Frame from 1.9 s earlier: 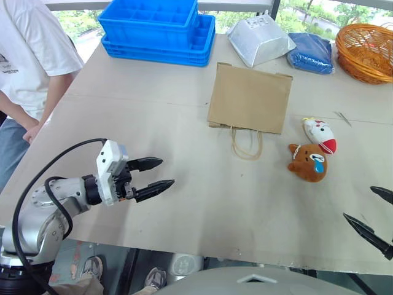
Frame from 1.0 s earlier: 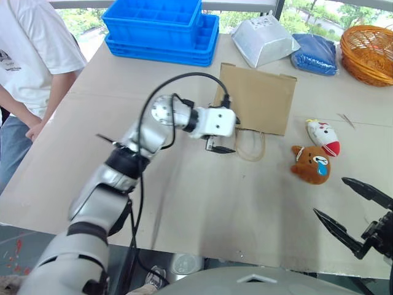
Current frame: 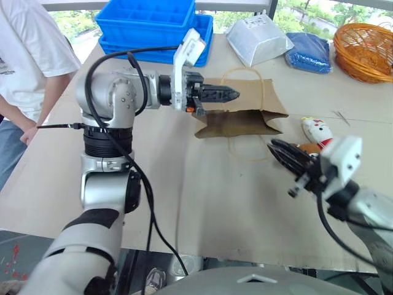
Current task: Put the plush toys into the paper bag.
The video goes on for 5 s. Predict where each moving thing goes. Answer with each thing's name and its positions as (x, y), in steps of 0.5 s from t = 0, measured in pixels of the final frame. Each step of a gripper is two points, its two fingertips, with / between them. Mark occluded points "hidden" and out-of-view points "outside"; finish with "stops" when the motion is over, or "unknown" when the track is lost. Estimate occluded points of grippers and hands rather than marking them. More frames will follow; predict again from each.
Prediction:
brown paper bag: (239, 108) (221, 115) (200, 117) (191, 119) (189, 121) (193, 124) (193, 125) (186, 127) (178, 132) (175, 137) (174, 138)
brown bear plush toy: (307, 162) hidden (304, 160) (305, 161) (306, 162) (309, 165) (286, 139) (231, 124) (203, 136) hidden hidden
left gripper: (239, 93)/(239, 95) (244, 79)/(244, 82) (215, 61)/(217, 64) (198, 85)/(199, 88) (198, 95)/(199, 98) (204, 97)/(205, 100) (202, 102)/(204, 104) (196, 93)/(198, 96) (201, 89)/(202, 92) (207, 94)/(208, 97) (204, 100)/(205, 102)
right gripper: (271, 140)/(267, 144) (225, 128)/(222, 132) (215, 143)/(213, 146) (218, 141)/(216, 144) (293, 133)/(279, 150) (312, 148)/(302, 159) (290, 132)/(286, 136) (236, 118)/(231, 123) (202, 131)/(198, 140) (185, 137)/(184, 147) (215, 116)/(211, 145)

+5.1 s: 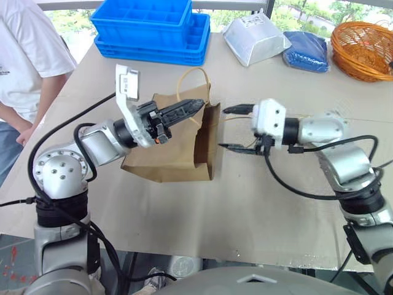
brown paper bag: (174, 138) (179, 135) (180, 136) (181, 136) (181, 136) (181, 136) (179, 138) (179, 139) (178, 138) (185, 134) (217, 111)
white and red chicken plush toy: hidden (322, 136) (301, 124) (281, 111) (222, 138) hidden (210, 147) (212, 151) (210, 150) (210, 143) (217, 110)
left gripper: (203, 101)/(204, 103) (215, 99)/(216, 102) (217, 103)/(218, 106) (219, 106)/(220, 109) (217, 100)/(218, 103) (221, 99)/(222, 102) (214, 106)/(216, 109) (217, 108)/(219, 110) (213, 110)/(214, 112) (210, 103)/(211, 106) (200, 71)/(201, 73)
right gripper: (223, 111)/(218, 144) (325, 98)/(298, 117) (302, 100)/(285, 116) (279, 103)/(272, 116) (216, 131)/(216, 144) (200, 143)/(202, 154) (247, 102)/(236, 130) (259, 141)/(244, 148) (267, 134)/(254, 141) (257, 124)/(255, 126) (272, 67)/(270, 70)

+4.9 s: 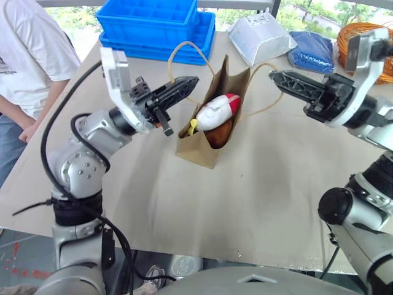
brown paper bag: (212, 115) (234, 97) (244, 79) (243, 91) (243, 90) (243, 87) (245, 88) (251, 87) (253, 85) (260, 82) (258, 89)
white and red chicken plush toy: (216, 112) (222, 98) (226, 87) (226, 84) (228, 85) (230, 86) (233, 85) (237, 82) (238, 79) hidden hidden
left gripper: (198, 77)/(199, 80) (210, 43)/(211, 46) (218, 20)/(219, 23) (214, 49)/(223, 63) (196, 70)/(207, 83) (196, 82)/(205, 96) (209, 91)/(218, 109) (212, 88)/(225, 106) (211, 80)/(228, 97) (223, 85)/(230, 91) (218, 95)/(222, 98)
right gripper: (271, 73)/(269, 76) (275, 44)/(272, 47) (273, 45)/(268, 51) (258, 55)/(256, 58) (275, 76)/(262, 85) (265, 110)/(256, 118) (235, 118)/(233, 122) (222, 113)/(221, 117) (222, 115)/(220, 118) (227, 119)/(224, 123) (239, 122)/(236, 125)

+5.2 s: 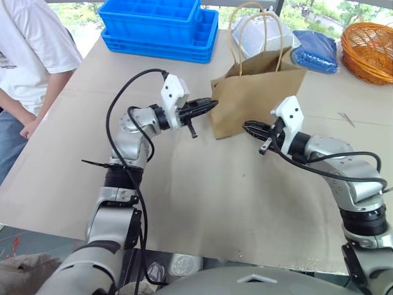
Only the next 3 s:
brown paper bag: (257, 93) (239, 141) (238, 155) (239, 158) (239, 159) stops
left gripper: (215, 100)/(219, 102) (190, 140)/(195, 143) (190, 150)/(195, 155) (192, 150)/(197, 156) (192, 148)/(197, 153) (197, 148)/(201, 151) (187, 141)/(195, 164)
right gripper: (245, 122)/(242, 126) (295, 149)/(287, 163) (294, 135)/(278, 165) (280, 137)/(267, 155) (270, 150)/(264, 153) (287, 151)/(283, 154) (314, 152)/(300, 184)

